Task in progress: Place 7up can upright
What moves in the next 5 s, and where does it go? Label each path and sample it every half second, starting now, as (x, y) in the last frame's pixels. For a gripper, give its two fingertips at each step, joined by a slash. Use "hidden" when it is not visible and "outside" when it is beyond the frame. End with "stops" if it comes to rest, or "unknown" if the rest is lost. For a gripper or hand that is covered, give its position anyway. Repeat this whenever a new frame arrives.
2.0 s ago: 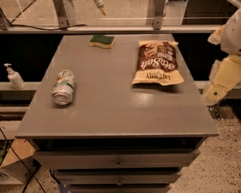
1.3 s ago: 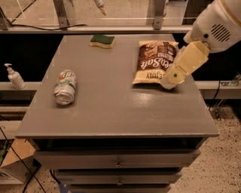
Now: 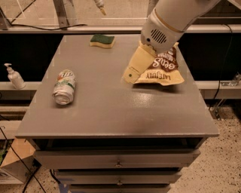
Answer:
7up can: (64, 87) (64, 87) (64, 87) (65, 87) (66, 87) (66, 87) (66, 87) (66, 87) (65, 87) (67, 86) (66, 82)
robot gripper: (125, 84)/(136, 64) (110, 80)/(120, 62) (94, 77)/(104, 60) (78, 74)/(93, 59) (53, 70)/(75, 57) (41, 72)/(73, 57) (39, 76)/(76, 61) (40, 84)/(79, 71) (44, 88)/(80, 75) (50, 84)/(75, 76) (50, 78)/(70, 71)

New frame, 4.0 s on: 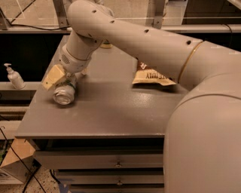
7up can: (65, 87) (67, 86) (66, 82) (66, 76) (70, 70) (69, 69) (69, 68) (69, 68) (71, 69) (76, 70) (80, 70)
robot gripper: (44, 88)/(80, 75) (50, 84)/(75, 76) (50, 78)/(70, 71) (49, 71)/(67, 63) (51, 63)/(66, 55) (50, 64)/(60, 53) (49, 66)/(55, 51) (52, 69)/(54, 49) (55, 71)/(55, 49) (61, 71)/(62, 50) (67, 70)/(69, 49)

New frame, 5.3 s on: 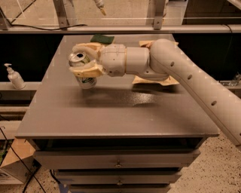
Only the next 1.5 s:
7up can: (82, 70) (83, 71) (87, 68) (90, 64)
robot gripper: (70, 69)/(73, 49) (71, 70)/(75, 49) (74, 79)/(81, 42) (77, 88)/(87, 35)

